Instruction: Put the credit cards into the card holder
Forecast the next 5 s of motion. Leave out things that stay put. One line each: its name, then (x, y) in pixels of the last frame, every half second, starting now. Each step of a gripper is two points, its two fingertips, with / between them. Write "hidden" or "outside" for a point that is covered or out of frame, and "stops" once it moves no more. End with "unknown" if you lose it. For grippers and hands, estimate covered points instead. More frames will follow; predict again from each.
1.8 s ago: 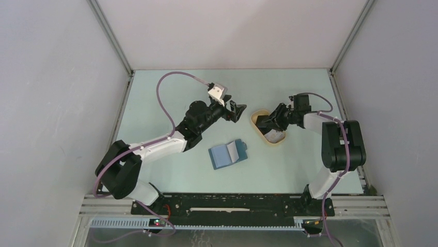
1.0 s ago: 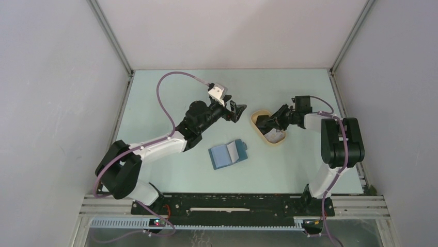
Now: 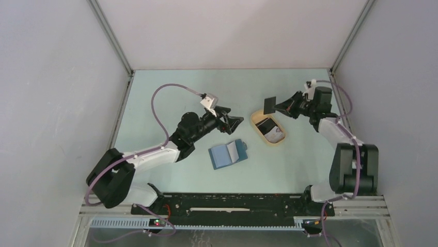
black credit card: (270, 105) (256, 123) (243, 140) (240, 143) (238, 144) (236, 152) (234, 158) (234, 161) (235, 160) (232, 152) (231, 149)
robot's left gripper: (231, 110)/(243, 118) (229, 135)/(233, 148) (232, 141)/(235, 153) (235, 143)/(238, 149) (237, 145)/(237, 145) (235, 151)/(235, 151) (232, 160)/(232, 160) (232, 161)/(232, 161) (230, 155)/(232, 158) (217, 159)/(220, 161) (222, 156)/(223, 156)
robot's right gripper: (274, 107)/(274, 107) (255, 128)/(255, 128) (250, 140)/(250, 140) (246, 141)/(246, 141) (244, 143)/(244, 143) (246, 148)/(244, 137) (242, 155)/(239, 145) (237, 157)/(236, 154) (237, 154)/(237, 154) (234, 145)/(234, 145) (233, 141)/(233, 141)

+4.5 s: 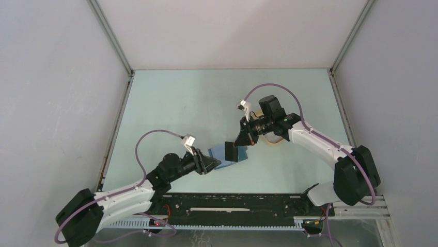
black credit card: (231, 151) (231, 149) (232, 148) (233, 149) (233, 150) (231, 152) (230, 153) (227, 155) (225, 156) stops
robot's right gripper: (234, 145)/(234, 145) (233, 141)/(233, 141) (236, 142)/(236, 142) (236, 143)/(236, 143) (237, 144)/(237, 144) (234, 146)/(234, 146) (233, 148)/(233, 148) (230, 148)/(230, 148) (227, 149)/(227, 149) stops

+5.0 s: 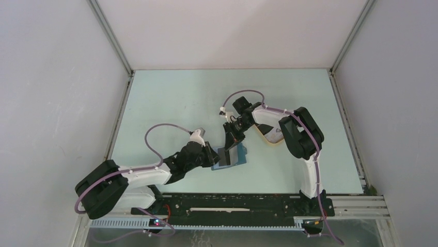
robot's left gripper: (219, 157)/(221, 157) (235, 154)/(237, 154) (236, 155)/(240, 155) (232, 155)/(236, 155) (228, 154)/(232, 154) (230, 151)/(234, 150) (214, 151)/(218, 151) (206, 157)/(206, 157) (209, 158)/(209, 158) stops

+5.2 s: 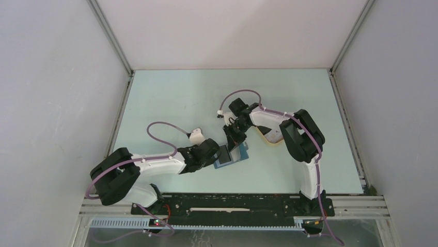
robot's left gripper: (212, 157)/(212, 157) (213, 156)/(213, 156) (212, 155)/(212, 155) (212, 159)/(217, 158) (217, 158)/(224, 157) stops

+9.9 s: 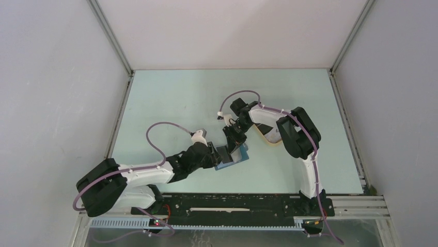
black credit card: (224, 154) (224, 155) (223, 155) (224, 154) (225, 153) (227, 152) (231, 151) (237, 151) stops
robot's left gripper: (216, 158)/(222, 157) (218, 158)/(223, 157) (221, 158)/(224, 158) (221, 158)/(223, 158) (224, 155)/(224, 155) (224, 155)/(228, 154) (232, 152)/(237, 151) (237, 152)/(243, 151) (240, 147)/(246, 147) (217, 110)/(234, 121) (225, 119)/(240, 132)
robot's right gripper: (229, 153)/(230, 153) (229, 153)/(230, 153) (228, 153)/(229, 153) (227, 153)/(229, 153) (229, 150)/(231, 149) (231, 142)/(233, 141) (233, 138)/(235, 137) (241, 127)/(244, 126) (255, 126)/(259, 119) (267, 134)/(266, 115) (268, 122)/(264, 107)

